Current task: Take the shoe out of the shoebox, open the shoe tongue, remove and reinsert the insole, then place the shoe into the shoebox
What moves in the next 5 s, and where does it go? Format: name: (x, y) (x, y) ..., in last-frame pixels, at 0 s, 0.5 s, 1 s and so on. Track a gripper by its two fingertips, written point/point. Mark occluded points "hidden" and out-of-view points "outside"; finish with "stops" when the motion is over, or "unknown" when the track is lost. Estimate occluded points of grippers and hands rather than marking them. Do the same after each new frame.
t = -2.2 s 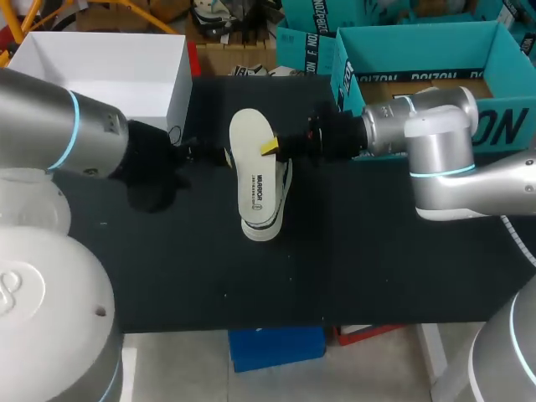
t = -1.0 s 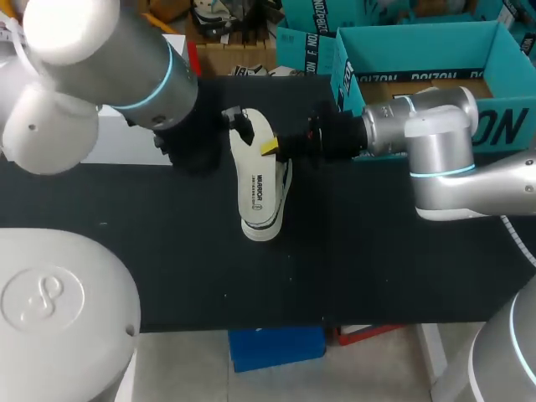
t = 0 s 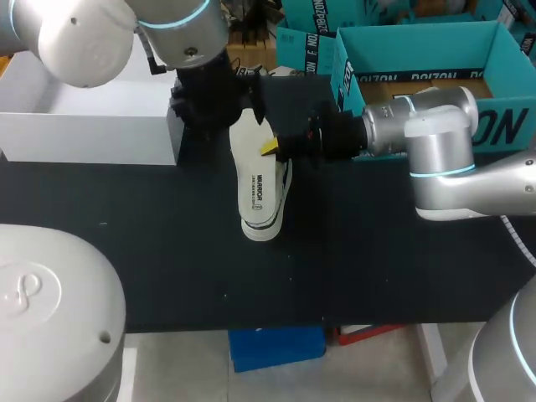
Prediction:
robot's left gripper: (258, 116)/(212, 131) (273, 127)/(226, 142) (286, 137)/(239, 149) (287, 144)/(240, 154) (278, 125)/(231, 134) (273, 102)/(229, 112) (273, 83)/(231, 93) (270, 72)/(229, 83) (276, 84)/(234, 97) (282, 111)/(237, 124) (291, 140)/(245, 152)

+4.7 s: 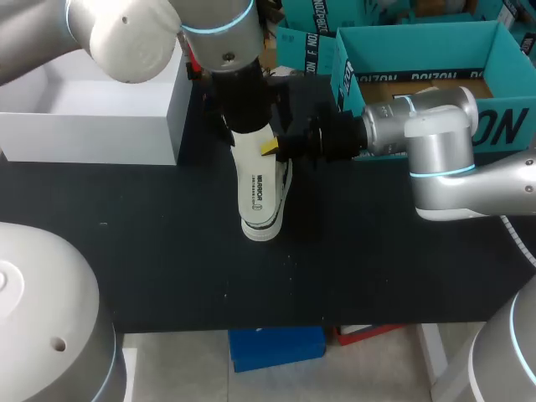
robot's left gripper: (284, 124)/(239, 137) (291, 149)/(245, 162) (281, 140)/(237, 161) (247, 122)/(214, 152) (231, 119)/(210, 153) (218, 130)/(203, 166) (216, 136)/(202, 172) (218, 135)/(206, 171) (202, 146)/(205, 175) (214, 142)/(217, 174) (227, 141)/(227, 170)

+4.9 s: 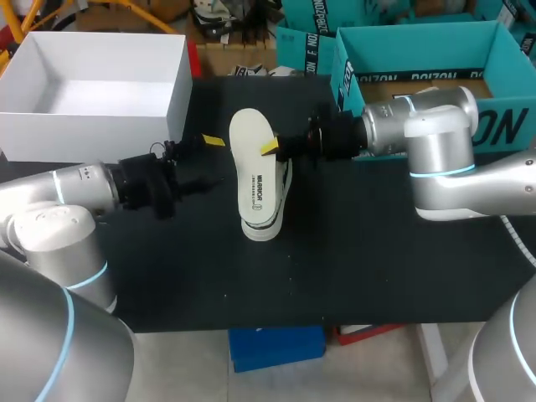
white insole: (254, 166) (254, 166) (254, 166) (253, 168) (250, 178) (238, 194) (217, 212) (207, 218) (211, 216) (217, 216) (228, 218)
robot's left gripper: (224, 140)/(225, 171) (231, 136)/(232, 166) (236, 134)/(237, 159) (241, 139)/(241, 147) (243, 150)/(244, 151) (231, 169)/(231, 170) (213, 188)/(212, 189) (206, 192)/(205, 193) (209, 194)/(208, 195) (223, 187)/(222, 187) (235, 197)/(233, 198)
robot's right gripper: (260, 153)/(260, 154) (260, 153)/(260, 154) (260, 153)/(260, 154) (260, 153)/(260, 154) (260, 150)/(261, 155) (274, 143)/(281, 165) (296, 147)/(313, 181) (305, 162)/(331, 199) (315, 173)/(344, 212) stops

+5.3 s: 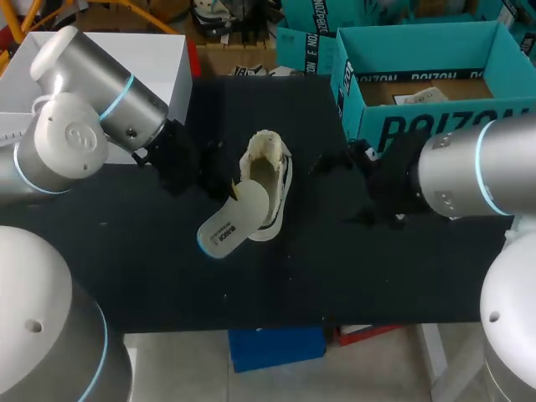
white insole: (234, 219) (244, 210) (250, 201) (253, 196) (253, 195) (254, 194) (254, 194) (254, 194) (255, 194) (259, 191) (260, 190)
robot's left gripper: (240, 194)/(239, 195) (249, 188)/(248, 188) (254, 177)/(253, 178) (262, 169)/(261, 170) (259, 173)/(257, 174) (260, 170)/(258, 171) (266, 163)/(262, 165) (277, 158)/(253, 177) (264, 175)/(250, 185) (255, 182)/(255, 182) (258, 176)/(257, 176)

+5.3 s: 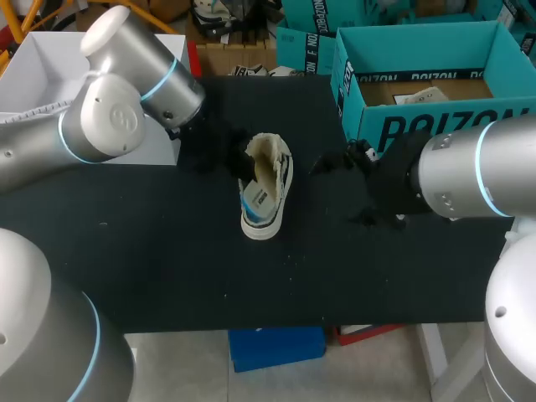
robot's left gripper: (260, 176)/(260, 176) (254, 179)/(254, 180) (255, 175)/(255, 175) (257, 166)/(256, 166) (260, 170)/(251, 173) (275, 164)/(243, 177) (266, 171)/(256, 175) (263, 174)/(262, 174) (262, 178)/(261, 178) (266, 170)/(265, 170) (262, 164)/(261, 165)

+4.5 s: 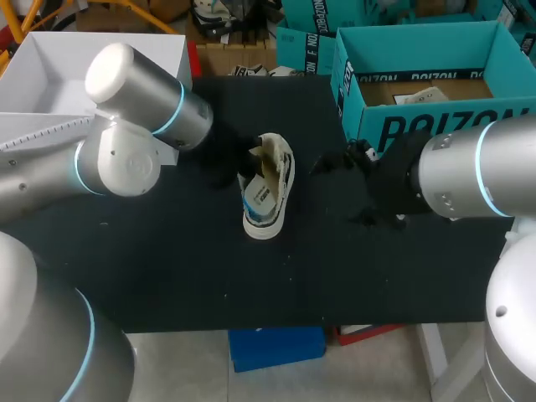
white insole: (261, 186) (257, 181) (263, 177) (263, 179) (267, 180) (267, 180) (266, 183) (267, 178) stops
robot's left gripper: (266, 170)/(265, 170) (262, 164)/(261, 165) (268, 162)/(267, 163) (276, 163)/(265, 167) (278, 166)/(264, 174) (274, 176)/(265, 181) (266, 183)/(264, 184) (264, 176)/(262, 177) (266, 171)/(264, 172) (272, 171)/(268, 172) (281, 164)/(255, 177)

